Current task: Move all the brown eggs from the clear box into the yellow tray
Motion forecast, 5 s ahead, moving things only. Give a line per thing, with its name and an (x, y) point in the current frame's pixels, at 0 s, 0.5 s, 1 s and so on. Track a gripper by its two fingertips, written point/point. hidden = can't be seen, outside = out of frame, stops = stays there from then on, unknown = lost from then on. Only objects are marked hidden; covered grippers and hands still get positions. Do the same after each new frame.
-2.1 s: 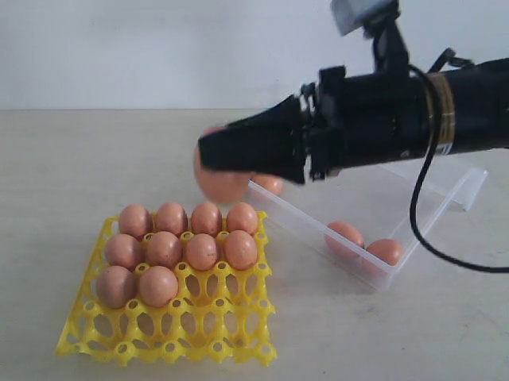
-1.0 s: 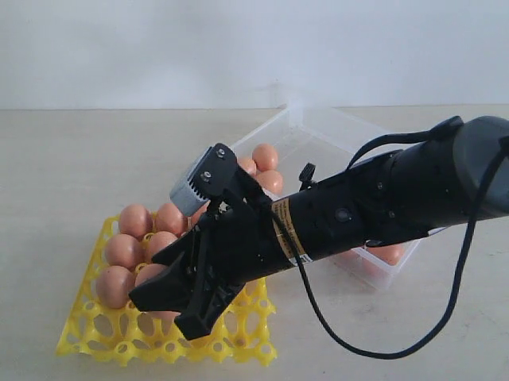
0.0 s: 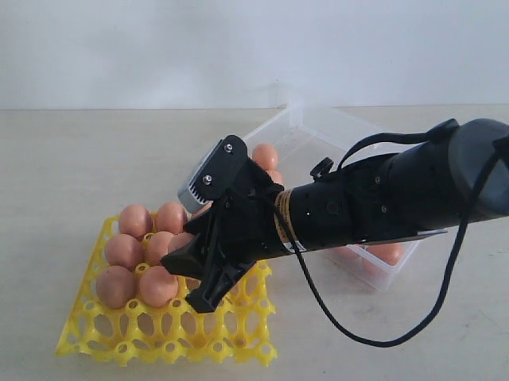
brown egg: (189, 256) (189, 266) hidden hidden hidden hidden (202, 283) stops
robot's right gripper: (168, 262)/(186, 234) (169, 271)/(187, 244) (169, 270)/(188, 244) (166, 273)/(191, 242) (203, 153)/(238, 132) (385, 118)/(424, 104) (324, 197)/(354, 191) (316, 217)/(343, 210) (318, 232)/(344, 225) (321, 244)/(347, 237) (327, 246)/(348, 240)

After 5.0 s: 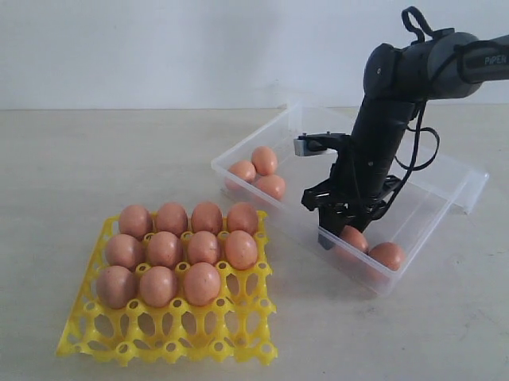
brown egg: (351, 243) (332, 143) (319, 136) (281, 191) (242, 261) (220, 262) (221, 258) (226, 258) (230, 266) (234, 273) (236, 278)
robot's right gripper: (327, 246)/(348, 240) (312, 134)/(336, 131) (318, 104)/(347, 101) (257, 185)/(289, 176) (189, 294)/(215, 264) (191, 258)/(217, 236) (199, 251)/(227, 235) (200, 252)/(228, 237) (210, 273)/(237, 256) (209, 271)/(237, 253) (196, 250)/(237, 226)

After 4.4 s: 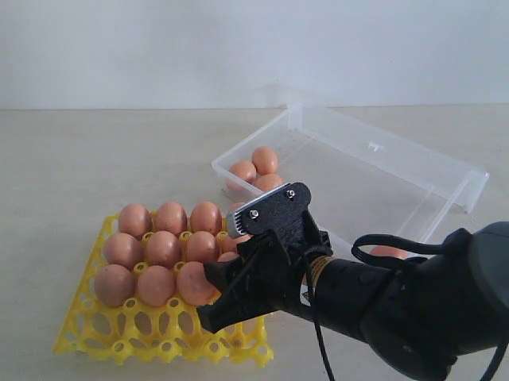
brown egg: (234, 272) (236, 277) (238, 283) (239, 286) (239, 286) (239, 286) (239, 286) (239, 286) (239, 286) hidden hidden
brown egg: (267, 187) (267, 187) (267, 187) (267, 187) (267, 187) (267, 187) (272, 191) (270, 191) (281, 176) (230, 206) (180, 236)
robot's right gripper: (210, 271)/(237, 254) (201, 267)/(240, 243) (209, 117)/(260, 100) (280, 19)/(336, 13) (241, 147)/(270, 172) (261, 166)/(291, 186) (258, 173)/(286, 195) (259, 186)/(281, 201) (267, 169)/(291, 179) (288, 133)/(318, 129) (187, 231)/(204, 184)

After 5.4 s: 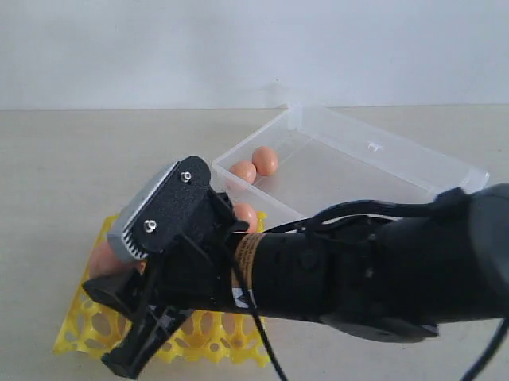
brown egg: (113, 265) (96, 302) (93, 310) (100, 320) (102, 324) stops
brown egg: hidden hidden hidden hidden hidden (387, 260) (387, 260) (387, 260) (387, 260) (387, 260) (367, 252)
robot's right gripper: (94, 288)/(123, 249) (50, 332)/(79, 298) (75, 334)/(103, 300) (72, 338)/(106, 297) (58, 303)/(84, 278) (278, 162)/(278, 162) (370, 180)/(370, 180) (307, 139)/(316, 136) (245, 126)/(278, 124) (245, 142)/(276, 140) (250, 155)/(280, 152)

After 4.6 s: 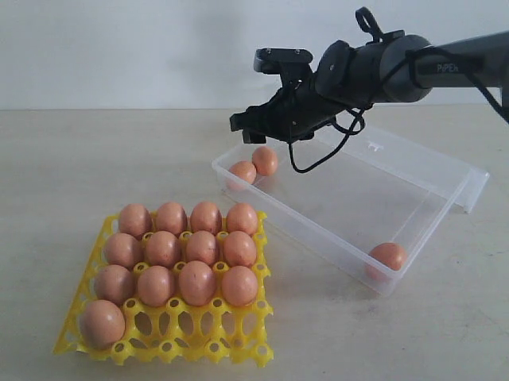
brown egg: (265, 160) (268, 160) (270, 160) (270, 144) (277, 158) (294, 267) (387, 259) (507, 163) hidden (175, 293) (139, 297)
brown egg: (387, 260) (363, 250) (339, 240) (335, 241) (334, 241) (334, 241) (334, 241) (334, 241) (334, 241) hidden (334, 241)
brown egg: (241, 175) (238, 174) (235, 173) (232, 178) stops
clear plastic box: (351, 194) (347, 193) (344, 192) (340, 194) stops
robot's right gripper: (245, 137)/(276, 135) (251, 162)/(281, 158) (254, 163)/(278, 161) (249, 154)/(274, 150) (269, 168)/(296, 158) (279, 262)/(304, 243) (313, 327)/(335, 297) outside (253, 95)/(278, 85) (158, 361)/(174, 328) (108, 286)/(143, 266)

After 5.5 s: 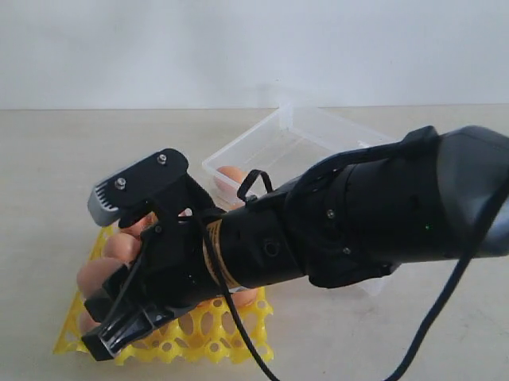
brown egg: (103, 281) (118, 294) (123, 298) (127, 313) (141, 325) hidden (145, 325) stops
robot's right gripper: (91, 309)/(125, 278) (110, 320)/(141, 288) (116, 323)/(146, 290) (124, 338)/(152, 305) (112, 352)/(151, 304) (119, 265)/(164, 222) (334, 176)/(382, 145) (333, 208)/(373, 191) (321, 209)/(352, 188) (313, 228)/(344, 209) (320, 247)/(341, 233)

